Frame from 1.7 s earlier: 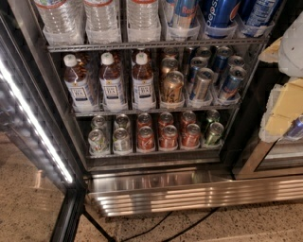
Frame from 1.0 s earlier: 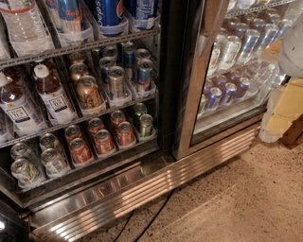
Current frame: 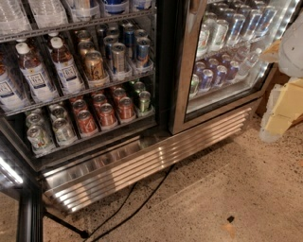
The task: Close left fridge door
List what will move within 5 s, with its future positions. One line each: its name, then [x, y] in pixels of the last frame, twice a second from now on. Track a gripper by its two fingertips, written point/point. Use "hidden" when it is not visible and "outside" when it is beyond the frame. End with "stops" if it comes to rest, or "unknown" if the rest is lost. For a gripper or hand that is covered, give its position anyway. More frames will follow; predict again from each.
glass fridge door with steel frame: [18, 199] [14, 203] [10, 208] [15, 201] [20, 191] [23, 181] [28, 173] [33, 159] [37, 132] [88, 85] [159, 82]

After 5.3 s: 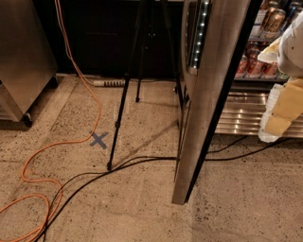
glass fridge door with steel frame: [208, 80] [203, 77] [198, 73] stops
robot gripper: [258, 58]/[266, 139] [259, 58]/[266, 139] [259, 58]/[267, 139] [256, 66]/[262, 133] [252, 84]/[255, 116] [252, 96]/[254, 101] [252, 96]/[254, 101] [246, 98]/[248, 103] [221, 107]/[223, 112] [194, 108]/[196, 113] [169, 92]/[169, 96]

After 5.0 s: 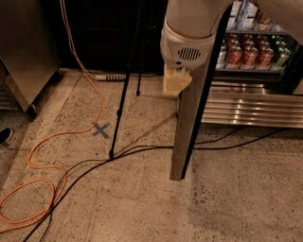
glass fridge door with steel frame: [198, 73] [198, 73] [198, 73] [198, 73] [198, 73] [200, 71] [207, 72] [190, 80] [160, 78] [135, 76] [132, 81]
robot gripper: [169, 92]/[169, 96] [165, 94]/[165, 98] [154, 96]/[155, 100] [147, 95]/[147, 99] [143, 92]/[143, 95] [139, 94]/[139, 98] stops

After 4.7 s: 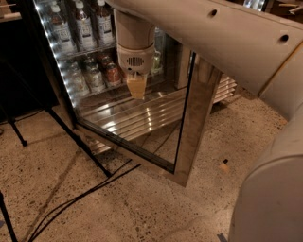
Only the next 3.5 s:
glass fridge door with steel frame: [134, 79] [131, 82] [126, 83] [120, 83] [113, 85] [101, 89] [92, 96] [88, 102]

